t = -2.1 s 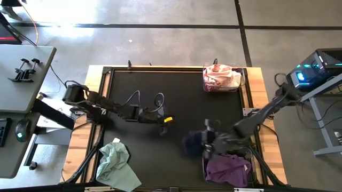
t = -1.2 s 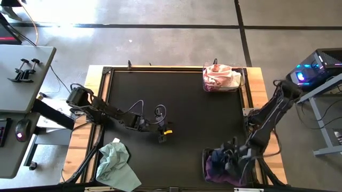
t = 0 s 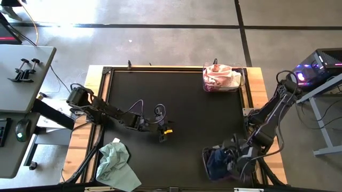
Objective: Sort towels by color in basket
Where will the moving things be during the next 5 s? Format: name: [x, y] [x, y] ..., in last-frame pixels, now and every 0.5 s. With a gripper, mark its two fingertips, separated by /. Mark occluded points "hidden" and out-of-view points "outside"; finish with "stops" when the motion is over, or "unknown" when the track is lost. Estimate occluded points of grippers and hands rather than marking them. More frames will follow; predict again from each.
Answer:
dark blue towel: [220, 163] [227, 161] [225, 160] [223, 159] [221, 158] [221, 158] [223, 159] [226, 160] [228, 160] [226, 160] [223, 161]
left gripper: [173, 123]/[172, 128] [173, 123]/[172, 128] [188, 130]/[186, 135] [204, 138]/[201, 142] [216, 144]/[213, 150] [218, 146]/[213, 155] [220, 146]/[213, 156] [220, 146]/[213, 156] [219, 147]/[213, 156] [217, 148]/[213, 156] [215, 149]/[213, 154]
right gripper: [219, 158]/[219, 162] [226, 155]/[227, 158] [223, 155]/[224, 158] [220, 156]/[221, 159] [218, 156]/[218, 159] [219, 155]/[219, 159] [230, 154]/[230, 157] [237, 153]/[237, 156] [243, 150]/[243, 153] [236, 150]/[236, 154] [224, 154]/[225, 159]

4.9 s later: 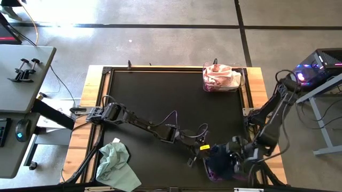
left gripper: [216, 150]/[213, 155] [213, 147]/[211, 150] [212, 151]/[211, 154] [212, 150]/[210, 153] [211, 148]/[209, 152] [210, 148]/[209, 151] [210, 148]/[209, 152] [209, 151]/[207, 155] [195, 151]/[193, 156] [160, 148]/[157, 152] [137, 150]/[130, 156]
right gripper: [225, 154]/[226, 158] [219, 156]/[221, 162] [216, 155]/[217, 161] [219, 156]/[220, 161] [221, 157]/[222, 162] [221, 157]/[221, 162] [217, 156]/[218, 160] [216, 155]/[217, 160] [213, 157]/[215, 161] [206, 150]/[209, 154] [202, 145]/[205, 149]

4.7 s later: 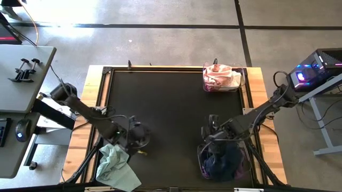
mint green towel: [116, 167] [116, 167] [117, 168] [132, 160] [157, 144] [162, 138] [168, 132] [181, 124] [209, 97] [224, 67] [219, 69]
left gripper: [142, 147]/[138, 151] [133, 153]/[124, 159] [125, 157]/[116, 163] [131, 151]/[128, 154] [148, 138]/[146, 142] [154, 133]/[152, 139] [160, 128]/[158, 136] [160, 133]/[156, 141] [156, 142]/[151, 151] [161, 136]/[157, 146] [163, 132]/[161, 142]
right gripper: [205, 146]/[207, 150] [201, 145]/[204, 148] [199, 144]/[201, 147] [196, 140]/[199, 147] [189, 133]/[192, 143] [183, 130]/[185, 138] [176, 127]/[178, 132] [182, 123]/[183, 126] [209, 99]/[209, 102] [223, 72]/[222, 75] [216, 72]/[216, 75]

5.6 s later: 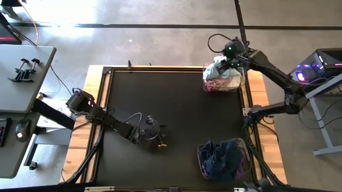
mint green towel: [219, 68] [219, 71] [219, 74] [219, 73] [218, 75] [220, 74] stops
left gripper: [168, 125]/[166, 136] [167, 125]/[165, 136] [167, 125]/[165, 136] [167, 125]/[165, 136] [167, 124]/[166, 135] [167, 125]/[165, 135] [167, 126]/[166, 137] [171, 132]/[167, 142] [169, 136]/[166, 145] [160, 120]/[158, 128] [151, 105]/[150, 111]
right gripper: [219, 66]/[221, 68] [217, 72]/[219, 75] [218, 76]/[220, 79] [222, 72]/[225, 76] [218, 79]/[221, 82] [221, 91]/[223, 95] [223, 110]/[224, 115] [222, 140]/[226, 142] [230, 148]/[234, 150] [221, 132]/[224, 134] [213, 116]/[215, 117]

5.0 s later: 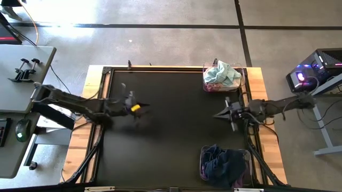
left gripper: [151, 105]/[150, 111] [142, 103]/[142, 109] [135, 103]/[135, 109] stops
right gripper: [213, 116]/[215, 117] [217, 119]/[218, 120] [219, 124]/[220, 125] [216, 117]/[217, 119] [214, 111]/[214, 113] stops

